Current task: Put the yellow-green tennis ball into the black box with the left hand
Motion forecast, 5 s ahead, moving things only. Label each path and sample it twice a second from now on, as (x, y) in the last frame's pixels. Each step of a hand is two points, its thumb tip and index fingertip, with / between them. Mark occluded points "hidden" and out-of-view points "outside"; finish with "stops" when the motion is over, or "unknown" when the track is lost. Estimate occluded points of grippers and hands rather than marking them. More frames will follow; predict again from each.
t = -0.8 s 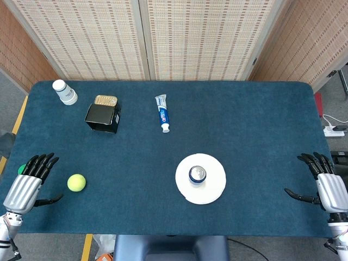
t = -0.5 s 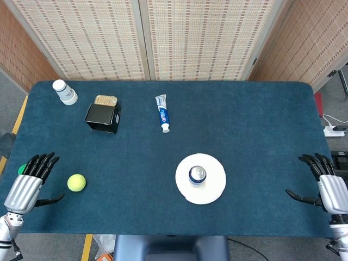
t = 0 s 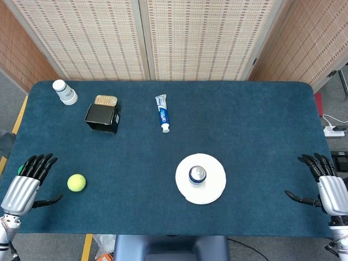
yellow-green tennis ball: (77, 183) (77, 183) (77, 183) (77, 183) (77, 183) (79, 175) (84, 166) (88, 156) (95, 141) (101, 127) (103, 121)
left robot hand: (63, 195)/(57, 158) (66, 196)/(47, 187) (64, 203)/(56, 201) (69, 204)/(67, 207) (78, 199)/(75, 201) (81, 188)/(77, 190) (88, 178)/(85, 180) (94, 168)/(91, 168) (104, 158)/(102, 154) (111, 154)/(108, 138) (112, 155)/(108, 129)

